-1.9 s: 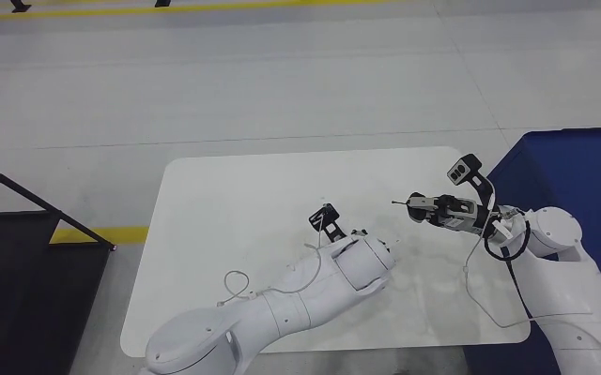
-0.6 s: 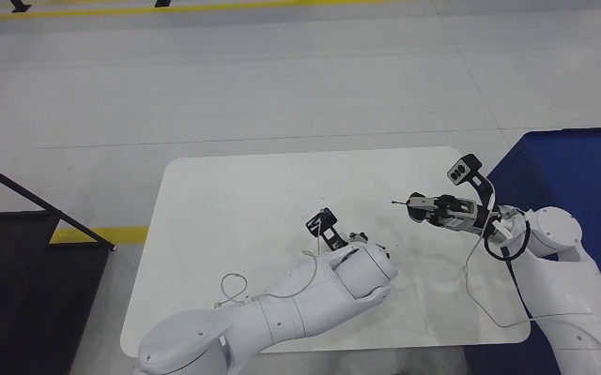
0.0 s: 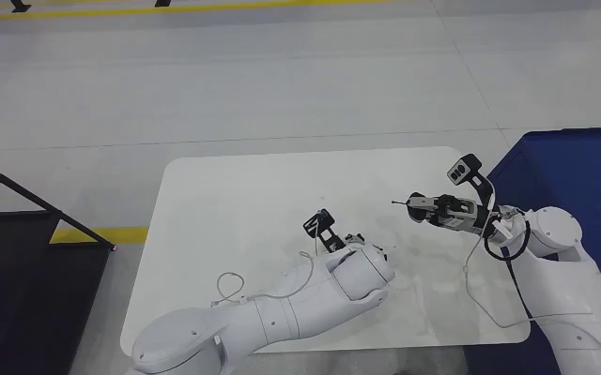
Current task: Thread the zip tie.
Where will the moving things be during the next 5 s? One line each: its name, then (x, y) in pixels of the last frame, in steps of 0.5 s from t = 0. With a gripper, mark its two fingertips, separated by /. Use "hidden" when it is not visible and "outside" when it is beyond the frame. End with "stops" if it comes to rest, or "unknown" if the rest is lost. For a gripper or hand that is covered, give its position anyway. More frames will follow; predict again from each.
robot's left gripper: (344, 241)/(347, 239) (337, 246)/(346, 238) (344, 241)/(345, 240) (342, 244)/(355, 234) (339, 244)/(351, 234) (345, 243)/(364, 229) (329, 244)/(376, 221) (323, 236)/(374, 220) (335, 238)/(380, 236) (344, 243)/(345, 243) (338, 246)/(348, 245)

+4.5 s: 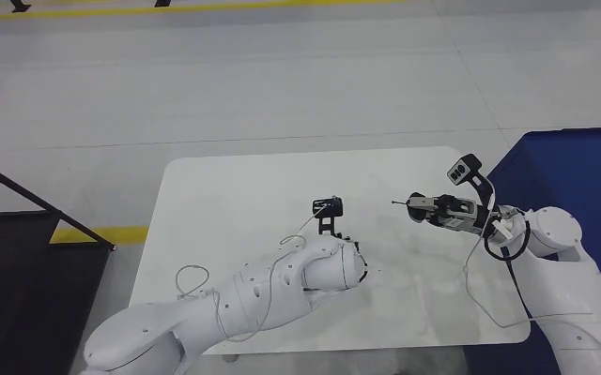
black zip tie: (412, 204) (412, 204) (412, 204) (412, 204) (412, 204) (412, 204) (412, 204) (412, 204) (412, 204) (411, 208) (404, 223)
black zip tie: hidden hidden hidden hidden hidden hidden hidden hidden hidden (331, 244) (329, 231)
robot's left gripper: (344, 242)/(344, 242) (338, 246)/(348, 245) (336, 245)/(344, 244) (337, 244)/(341, 244) (332, 247)/(344, 246) (336, 247)/(337, 247) (344, 245)/(345, 245) (334, 243)/(335, 243) (332, 248)/(333, 248) (333, 248)/(333, 248) (324, 222)/(324, 221)
robot's right gripper: (406, 202)/(406, 202) (406, 202)/(406, 202) (406, 202)/(406, 202) (406, 202)/(406, 202) (406, 202)/(406, 202) (406, 202)/(406, 202) (406, 202)/(406, 202) (406, 202)/(406, 202) (406, 202)/(406, 202) (406, 202)/(406, 202) (398, 227)/(398, 227)

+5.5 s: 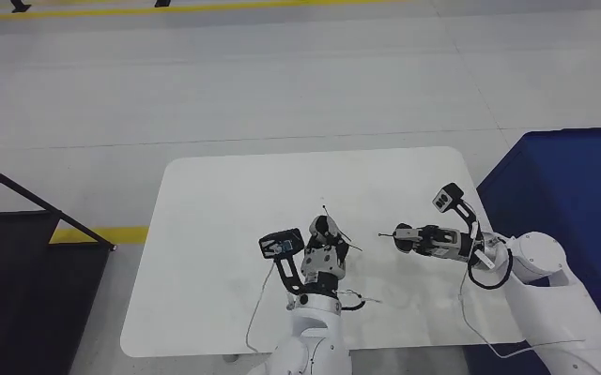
black zip tie: (398, 236) (394, 243) (392, 249) stops
black zip tie: (328, 218) (347, 226) (361, 233) (366, 237) stops
robot's left gripper: (330, 216)/(330, 216) (357, 222)/(358, 222) (362, 227)/(362, 227) (366, 231)/(366, 231) (368, 229)/(369, 229) (365, 228)/(366, 228) (367, 230)/(368, 230) stops
robot's right gripper: (393, 233)/(393, 234) (387, 241)/(387, 241) (385, 249)/(384, 250) stops

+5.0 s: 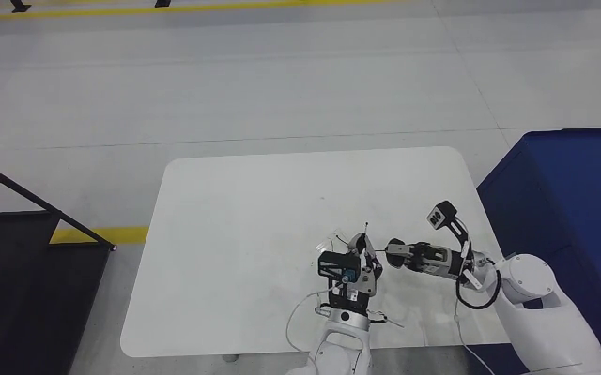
black zip tie: (392, 251) (398, 245) (399, 243) (399, 243) (399, 243) (399, 243) (399, 241) (405, 235) (415, 228) (419, 228) (386, 250)
black zip tie: (364, 237) (385, 231) (388, 229) (388, 229) (388, 229) (387, 229) (382, 229) (381, 232) (387, 235) (392, 232) (357, 258)
robot's left gripper: (365, 233)/(367, 233) (327, 234)/(389, 239) (324, 236)/(392, 251) (351, 232)/(396, 247) (361, 232)/(383, 239) (371, 237)/(380, 240) (379, 239)/(379, 239) (379, 242)/(380, 242) (381, 245)/(382, 245) (345, 240)/(386, 250) (211, 246)/(270, 216)
robot's right gripper: (385, 248)/(385, 248) (391, 243)/(391, 243) (392, 239)/(392, 240) (392, 239)/(392, 240) (392, 239)/(392, 240) (392, 239)/(392, 240) (392, 239)/(392, 240) (398, 230)/(397, 230) (414, 221)/(414, 222) (415, 224)/(415, 224) (380, 249)/(380, 249)

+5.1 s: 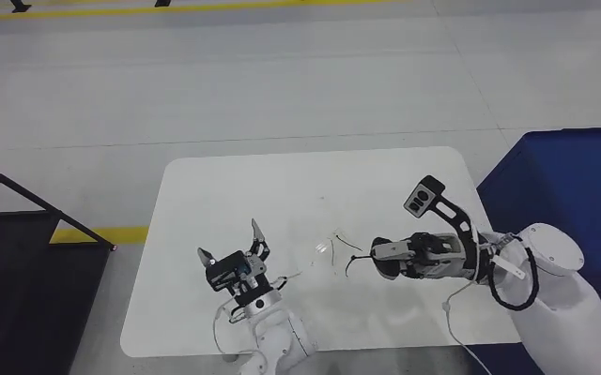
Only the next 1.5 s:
black zip tie: (377, 256) (357, 244) (344, 235) (337, 254)
black zip tie: (348, 264) (331, 249) (333, 240) (320, 246)
robot's left gripper: (198, 251)/(259, 218) (182, 243)/(257, 229) stops
robot's right gripper: (370, 253)/(370, 254) (350, 239)/(350, 239) (337, 232)/(338, 232) (348, 211)/(355, 233)

